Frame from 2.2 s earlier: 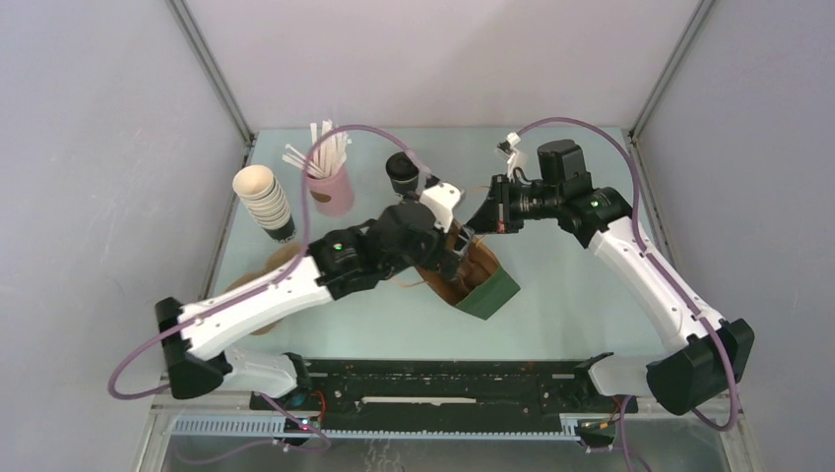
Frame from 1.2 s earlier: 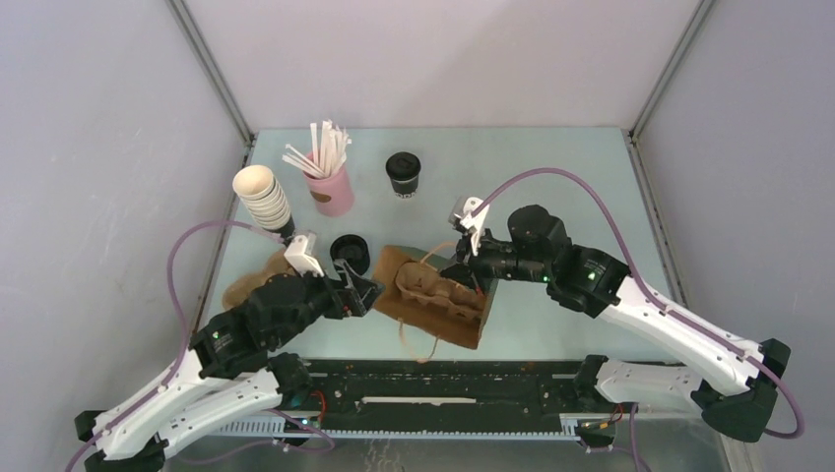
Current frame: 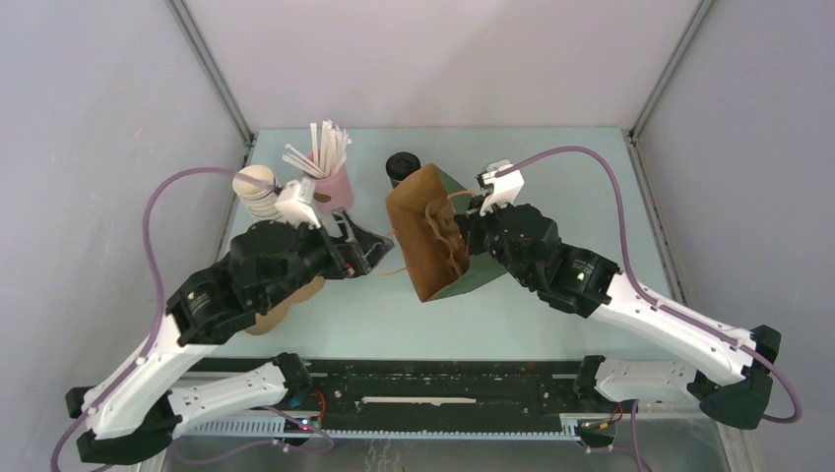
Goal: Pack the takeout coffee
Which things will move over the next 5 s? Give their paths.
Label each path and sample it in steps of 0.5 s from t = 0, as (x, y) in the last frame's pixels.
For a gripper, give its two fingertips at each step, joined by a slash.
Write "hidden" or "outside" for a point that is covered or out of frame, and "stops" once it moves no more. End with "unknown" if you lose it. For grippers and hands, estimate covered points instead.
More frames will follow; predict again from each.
green paper bag: (444, 235) (433, 233) (428, 227) (433, 254) (425, 239) (420, 238) (428, 247) (433, 251) (434, 254) (446, 262) (457, 248)
brown pulp cup carrier: (449, 235) (436, 240) (427, 236) hidden (421, 248) (418, 247) hidden hidden hidden hidden hidden
robot's left gripper: (361, 244)/(393, 240) (388, 248)/(388, 248) (393, 205)/(393, 205) (392, 206)/(392, 206) (399, 195)/(399, 195) (399, 215)/(399, 215) (394, 205)/(394, 205) (408, 217)/(408, 217) (425, 210)/(425, 210) (453, 210)/(453, 210) (458, 197)/(458, 197)
robot's right gripper: (456, 215)/(456, 215) (457, 214)/(457, 214) (464, 211)/(464, 211) (462, 210)/(462, 210) (463, 206)/(463, 206) (436, 231)/(436, 231) (447, 245)/(450, 244) (454, 256)/(480, 241) (510, 250)/(541, 236) (471, 216)/(480, 214) (471, 226)/(475, 225)

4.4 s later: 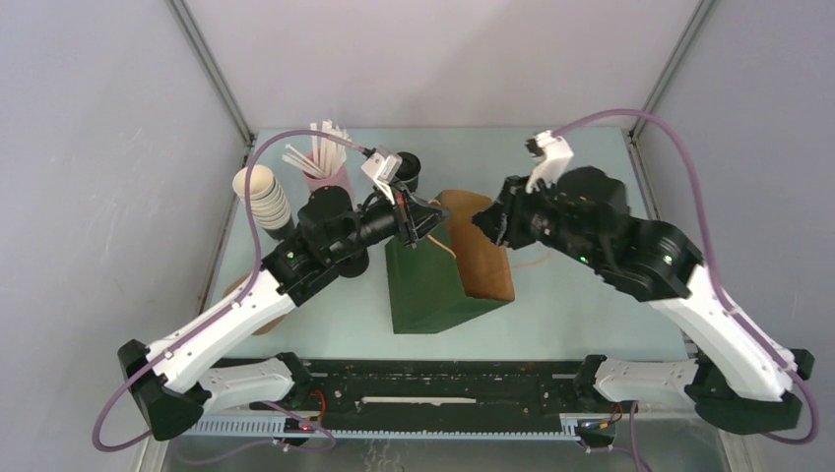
green paper bag: (445, 263) (455, 250) (459, 248) (448, 262) (436, 267) (431, 268) (428, 269) stops
robot's left gripper: (451, 211)/(451, 211) (456, 200)/(456, 200) (470, 194)/(470, 194) (425, 237)/(425, 237) (396, 254)/(397, 254) (391, 266)/(393, 266) (380, 288)/(380, 288) (383, 273)/(383, 273) (375, 279)/(375, 279) stops
robot's right gripper: (475, 216)/(486, 213) (471, 226)/(475, 225) (480, 232)/(485, 232) (453, 251)/(459, 250) (431, 266)/(436, 264) (433, 280)/(433, 280) (419, 283)/(422, 281) (419, 289)/(423, 287) (424, 304)/(433, 299) (417, 310)/(431, 301) (411, 302)/(430, 292)

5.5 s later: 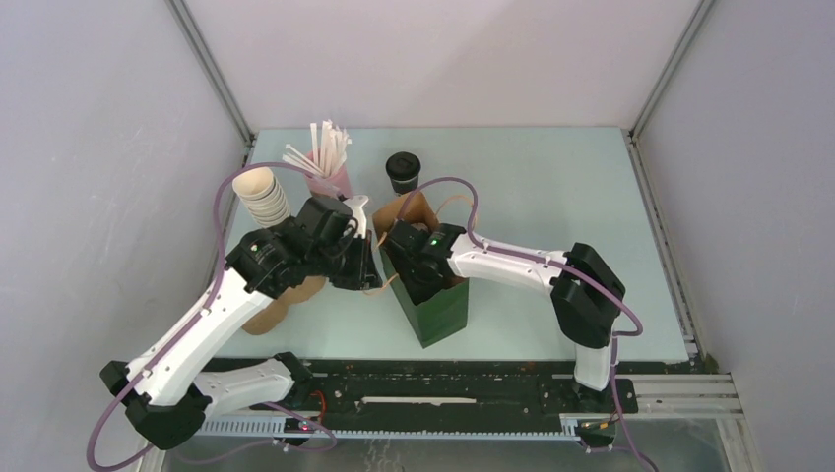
green paper bag: (423, 267) (421, 267) (420, 266) (420, 266) (422, 263) (430, 245) (445, 230) (464, 223) (468, 224) (472, 226) (475, 233)
robot's left gripper: (380, 282)/(380, 282) (379, 281)/(379, 281) (377, 282)/(377, 282) (379, 280)/(379, 280) (381, 278)/(381, 278) (400, 220)/(400, 220) (455, 159)/(455, 159) (463, 209)/(463, 209) (456, 213)/(456, 213) (466, 225)/(466, 225) (468, 223)/(468, 223)
robot's right gripper: (413, 300)/(427, 296) (413, 302)/(426, 299) (414, 310)/(427, 307) (413, 313)/(426, 309) (408, 303)/(427, 297) (425, 251)/(446, 248) (451, 218)/(473, 217) (485, 201)/(512, 200) (486, 214)/(513, 213) (526, 229)/(557, 237) (510, 234)/(539, 242)

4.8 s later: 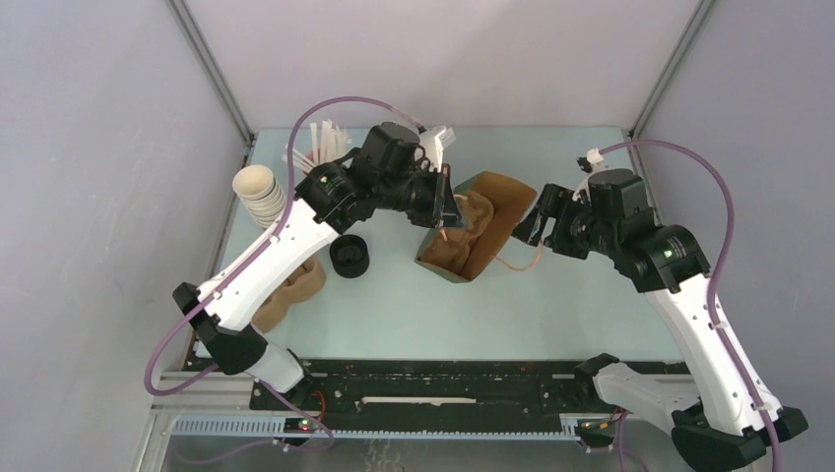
green paper bag: (475, 227) (475, 246) (479, 246) (485, 241) (499, 232) (511, 227) (526, 236) (525, 223) stops
brown pulp cup carrier: (459, 231) (472, 240) (470, 239) (477, 239) (493, 237) (503, 236) (520, 253) (520, 241) (519, 235) (519, 235) hidden
robot's left gripper: (466, 225)/(466, 225) (470, 220)/(470, 220) (472, 214)/(472, 214) (451, 189)/(470, 194) (387, 149)/(423, 152) (391, 152)/(424, 153) (375, 169)/(408, 170) (357, 190)/(390, 193) (351, 194)/(385, 198) (338, 197)/(374, 200) (268, 208)/(308, 203)
robot's right gripper: (516, 231)/(545, 240) (511, 237)/(531, 243) (518, 245)/(531, 248) (528, 237)/(528, 237) (541, 222)/(541, 222) (551, 212)/(551, 212) (570, 219)/(570, 219) (555, 189)/(559, 191) (564, 154)/(600, 164) (500, 158)/(542, 156) (387, 181)/(423, 167)

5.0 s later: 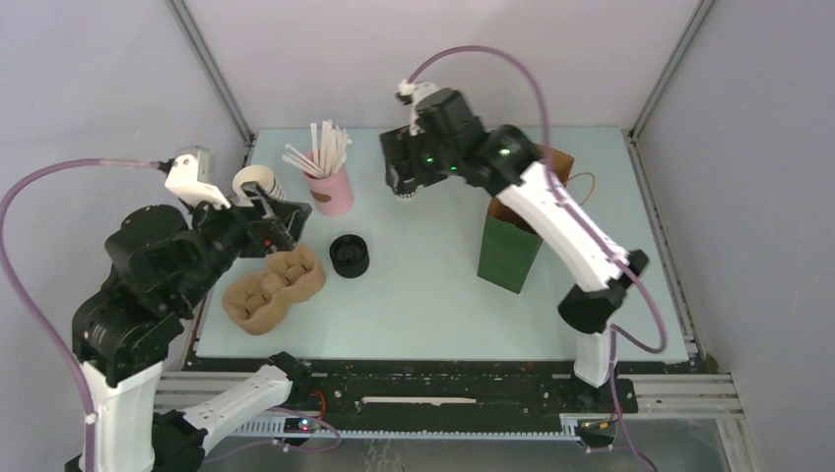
black lidded coffee cup: (403, 173) (403, 173) (403, 173) (403, 173) (403, 173) (403, 173) (404, 173) (400, 169) (485, 164) (569, 159) (583, 178)
robot's left gripper: (271, 206)/(311, 202) (267, 217)/(309, 211) (289, 215)/(331, 214) (291, 218)/(334, 219) (293, 218)/(335, 220) (295, 218)/(337, 221) (295, 217)/(337, 220) (299, 214)/(340, 216) (300, 207)/(340, 208) (384, 185)/(415, 180) (483, 148)/(505, 139)
robot's right gripper: (392, 178)/(429, 164) (383, 191)/(415, 173) (398, 173)/(428, 160) (389, 170)/(419, 157) (390, 163)/(419, 150) (391, 163)/(418, 151) (395, 163)/(417, 153) (388, 159)/(412, 148) (400, 128)/(431, 116) (566, 141)/(605, 137) (593, 163)/(633, 163)

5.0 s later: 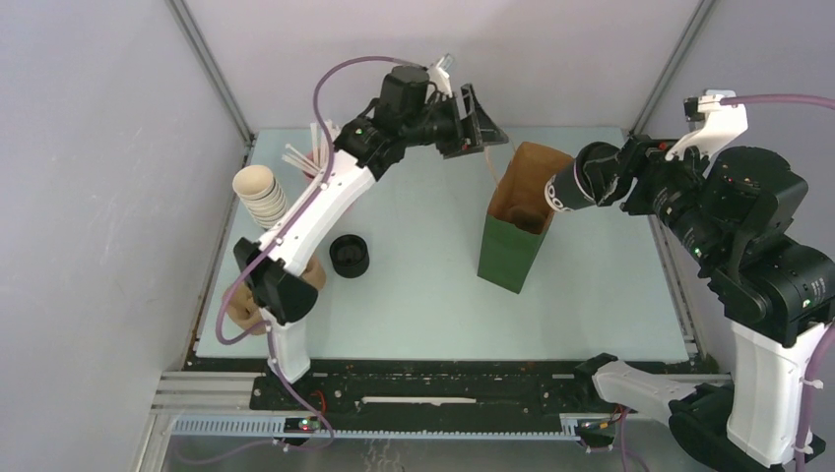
green paper bag: (524, 216) (520, 218) (504, 225) (470, 247) (444, 262) (434, 264) stops
brown pulp cup carrier: (519, 235) (519, 235) hidden hidden hidden (425, 283) stops
black lidded coffee cup: (583, 179) (573, 178) (538, 186) (513, 187) (493, 190) (471, 198) (465, 202) (472, 201) (455, 204) (445, 205) (444, 207)
robot's left gripper: (484, 147)/(505, 138) (501, 153)/(501, 152) (487, 183)/(487, 183) (468, 189)/(468, 189) (414, 228)/(422, 220) (357, 219)/(389, 201) (423, 180)/(433, 168) (398, 217)/(407, 212) (374, 245)/(386, 239) (381, 239)/(393, 234) (386, 233)/(396, 229)
robot's right gripper: (593, 163)/(633, 163) (585, 156)/(624, 155) (542, 160)/(578, 156) (516, 166)/(550, 160) (478, 174)/(511, 165) (460, 183)/(492, 172) (473, 187)/(505, 176) (473, 186)/(506, 174) (451, 188)/(483, 176) (443, 188)/(475, 174) (441, 191)/(473, 177)

